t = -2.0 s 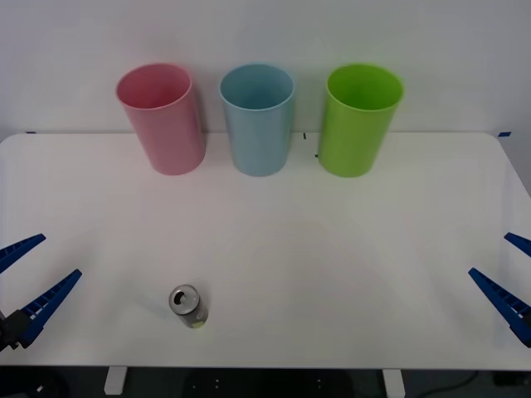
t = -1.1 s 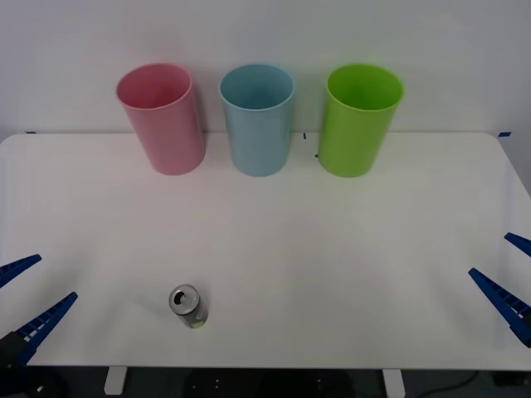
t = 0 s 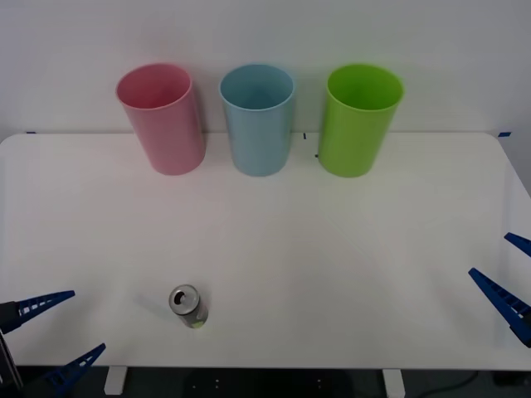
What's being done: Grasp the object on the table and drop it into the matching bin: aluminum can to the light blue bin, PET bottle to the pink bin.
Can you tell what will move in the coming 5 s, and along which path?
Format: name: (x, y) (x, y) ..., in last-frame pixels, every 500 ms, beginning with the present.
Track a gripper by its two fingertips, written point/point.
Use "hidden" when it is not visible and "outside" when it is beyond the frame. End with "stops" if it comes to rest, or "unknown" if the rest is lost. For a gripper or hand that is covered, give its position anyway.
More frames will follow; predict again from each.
aluminum can: (188, 306) (188, 306) (188, 306) (188, 306) (188, 306) (188, 306) (188, 305) (186, 302) (182, 289) (175, 260) (167, 232)
robot's left gripper: (101, 346)/(73, 297) (129, 340)/(104, 293) (156, 339)/(133, 291) (178, 335)/(154, 287) (194, 330)/(173, 284) (213, 326)/(190, 280) (210, 317)/(193, 284) (202, 301)/(200, 297) (198, 290)/(195, 286) (190, 265)/(188, 262) (184, 229)/(181, 226)

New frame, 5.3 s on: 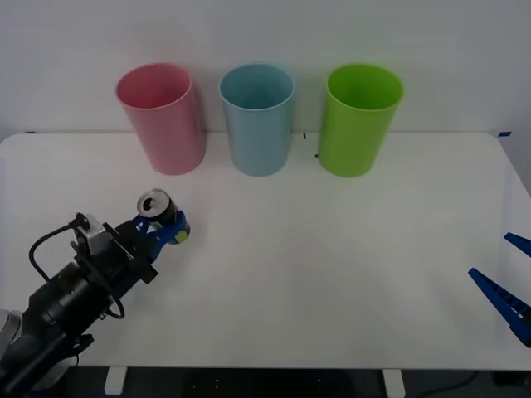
aluminum can: (163, 216) (173, 172) (182, 128) (200, 96) (225, 68) (246, 45) (253, 33) (256, 65) hidden hidden hidden
robot's left gripper: (179, 207)/(176, 204) (194, 159)/(191, 157) (196, 114)/(193, 113) (215, 83)/(211, 83) (239, 56)/(236, 55) (259, 32)/(256, 32) (261, 23)/(257, 22) (265, 23)/(253, 22) (291, 29)/(244, 24) (288, 31)/(242, 27) (265, 48)/(223, 42)

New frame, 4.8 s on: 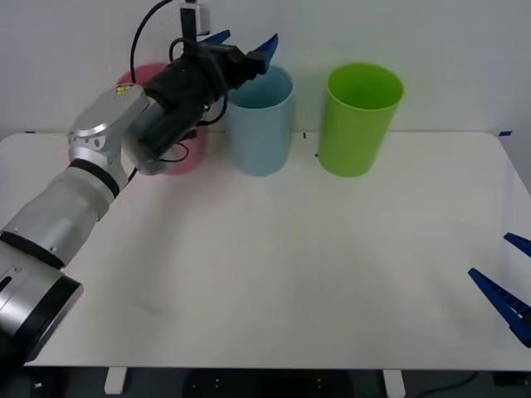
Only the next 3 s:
robot's left gripper: (276, 37)/(232, 33) (251, 68)/(212, 60) (223, 115)/(188, 97) (191, 177)/(161, 146) (159, 209)/(131, 170) (127, 229)/(101, 186) (96, 244)/(69, 201)

